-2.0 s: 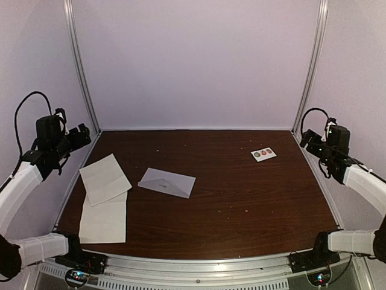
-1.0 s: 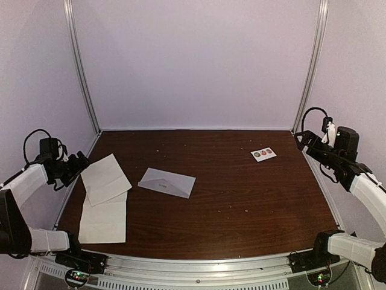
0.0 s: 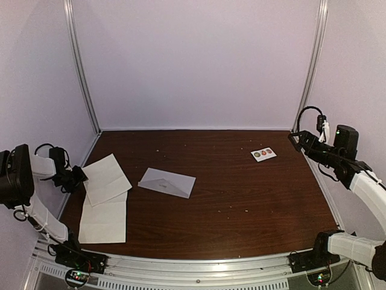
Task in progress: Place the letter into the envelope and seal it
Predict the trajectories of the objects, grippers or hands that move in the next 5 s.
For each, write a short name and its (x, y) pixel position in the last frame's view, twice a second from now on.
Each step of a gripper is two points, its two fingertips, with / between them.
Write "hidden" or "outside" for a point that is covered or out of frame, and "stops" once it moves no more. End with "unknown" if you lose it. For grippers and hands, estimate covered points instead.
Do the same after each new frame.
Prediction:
letter with ornate tan front and white back: (106, 179) (106, 179) (108, 179) (117, 182) (122, 184) (122, 184) (123, 184) (131, 184) (144, 190) stops
plain white paper sheet: (104, 215) (104, 215) (104, 215) (106, 216) (107, 217) (107, 217) (107, 217) (112, 218) (122, 222) stops
lavender envelope: (168, 182) (168, 182) (168, 182) (171, 182) (173, 182) (173, 182) (173, 182) (175, 182) (180, 181) stops
robot's left gripper: (79, 187)/(87, 179) (81, 179)/(85, 175) (84, 176)/(87, 173) (93, 175)/(93, 175) (110, 178)/(110, 178) (102, 170)/(111, 166) (109, 190)/(115, 187) (123, 195)/(127, 193) (133, 200)/(139, 197) (122, 203)/(132, 198) (115, 213)/(127, 206)
robot's right gripper: (289, 136)/(302, 144) (290, 132)/(303, 141) (289, 132)/(302, 141) (288, 133)/(301, 142) (261, 148)/(272, 151) (228, 161)/(241, 162) (187, 183)/(203, 184) (174, 190)/(186, 193) (172, 194)/(184, 197) (166, 202)/(179, 205) (164, 205)/(176, 208)

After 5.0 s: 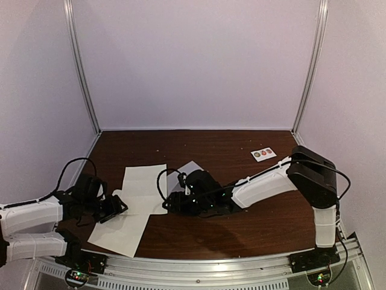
letter with ornate tan front and white back: (144, 190) (145, 189) (146, 189) (147, 189) (143, 184) (136, 171) (137, 160) (142, 158) (146, 159) (152, 160) (167, 160)
robot's left gripper: (115, 214)/(127, 207) (119, 211)/(127, 205) (120, 210)/(125, 204) (122, 210)/(127, 205) (122, 205)/(122, 205) (122, 158)/(122, 158) (128, 144)/(128, 144) (135, 141)/(135, 141) (138, 142)/(138, 142) (133, 147)/(140, 137) (118, 128)/(133, 122)
robot's right gripper: (163, 205)/(176, 208) (162, 207)/(173, 209) (160, 207)/(170, 209) (160, 207)/(169, 209) (160, 207)/(170, 209) (164, 163)/(181, 162) (155, 163)/(177, 149) (145, 170)/(167, 152) (150, 164)/(166, 151) (161, 154)/(161, 154) (188, 151)/(188, 151)

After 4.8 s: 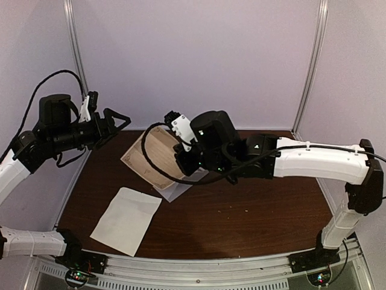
letter with ornate tan front and white back: (158, 157) (184, 168) (187, 181) (189, 178) (189, 178) (183, 178) (181, 177) (180, 180) (181, 181) (180, 184) (180, 187)
robot's left gripper: (118, 132)/(130, 121) (137, 137)/(150, 142) (155, 144)/(158, 151) (161, 153)/(160, 160) (170, 163)/(170, 164) (169, 166)/(169, 166) (166, 160)/(166, 160) (167, 161)/(167, 161) (168, 160)/(168, 160) (167, 161)/(167, 161) (162, 149)/(161, 155)
robot's right gripper: (176, 148)/(176, 148) (199, 163)/(199, 163) (203, 171)/(203, 171) (206, 167)/(206, 167) (207, 165)/(207, 165) (209, 162)/(215, 153) (221, 127)/(231, 123) (199, 165)/(209, 154) (194, 175)/(198, 168) (191, 180)/(192, 177) (191, 177)/(191, 177)

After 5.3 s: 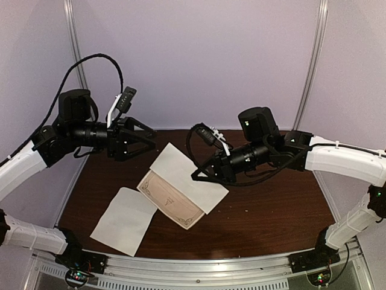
letter with ornate tan front and white back: (182, 187) (182, 189) (180, 184) (176, 185) (175, 187) (174, 189) (174, 191) (179, 180) (184, 151) (187, 130) (189, 125)
robot's left gripper: (157, 135)/(155, 146) (172, 153)/(172, 158) (170, 153)/(170, 153) (168, 153)/(168, 153) (168, 152)/(168, 152) (167, 156)/(167, 156) (170, 160)/(170, 160) (172, 152)/(173, 156) (152, 114)/(160, 120) (134, 126)/(142, 129) (158, 143)/(163, 145)
robot's right gripper: (192, 177)/(192, 177) (193, 179)/(193, 179) (193, 180)/(194, 177) (203, 187)/(203, 187) (207, 193)/(207, 193) (205, 191)/(208, 184) (184, 180)/(186, 176) (188, 175)/(188, 175) (198, 134)/(198, 134) (216, 107)/(216, 107) (215, 116)/(215, 116)

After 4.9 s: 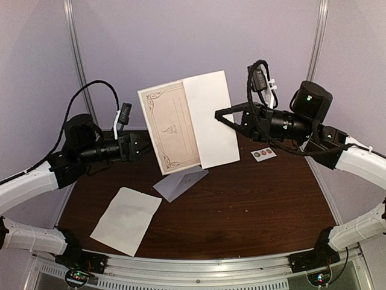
letter with ornate tan front and white back: (190, 123) (190, 134) (194, 138) (194, 138) (194, 138) (192, 137) (190, 138) (192, 137) (194, 130) (196, 126) (196, 134)
robot's left gripper: (154, 141)/(159, 142) (171, 138)/(169, 144) (180, 137)/(177, 144) (185, 141)/(184, 144) (185, 142)/(185, 142) (181, 140)/(181, 140) (180, 143)/(180, 143) (183, 145)/(182, 146) (187, 157)/(187, 157) (188, 165)/(188, 165) (187, 138)/(188, 143)
robot's right gripper: (216, 114)/(216, 114) (204, 126)/(204, 126) (200, 130)/(200, 130) (199, 132)/(199, 132) (198, 133)/(198, 133) (211, 122)/(214, 120) (210, 135)/(212, 130) (199, 136)/(199, 136) (202, 123)/(202, 123) (203, 120)/(203, 120) (202, 129)/(202, 129)

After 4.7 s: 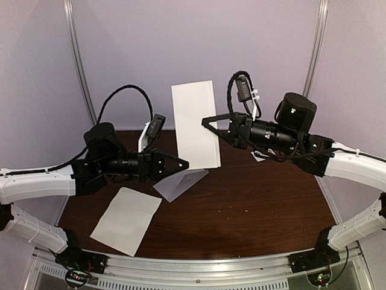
letter with ornate tan front and white back: (196, 126) (197, 139) (199, 148) (207, 143) (228, 137) (236, 137) (237, 137) (236, 138) (235, 138) (238, 141) (240, 154)
plain white paper sheet: (126, 221) (126, 221) (126, 221) (126, 221) (126, 221) (126, 221) (126, 221) (126, 221) (126, 221) (125, 222) (121, 227)
lavender envelope: (181, 181) (181, 181) (181, 181) (181, 181) (181, 181) (181, 181) (181, 181) (181, 181) (180, 181) (184, 188) (182, 201)
robot's left gripper: (188, 165)/(188, 165) (181, 113)/(182, 116) (181, 114)/(182, 114) (180, 120)/(184, 124) (180, 158)/(194, 161) (169, 171)/(184, 173) (172, 182)/(184, 183) (176, 185)/(181, 186) (179, 189)/(179, 189) (186, 197)/(186, 197) (189, 209)/(189, 209)
robot's right gripper: (203, 120)/(203, 120) (201, 138)/(201, 138) (204, 144)/(204, 144) (210, 139)/(210, 139) (234, 131)/(234, 131) (240, 134)/(240, 134) (242, 133)/(242, 133) (240, 135)/(240, 135) (239, 135)/(239, 135) (243, 138)/(243, 138) (245, 150)/(245, 150)

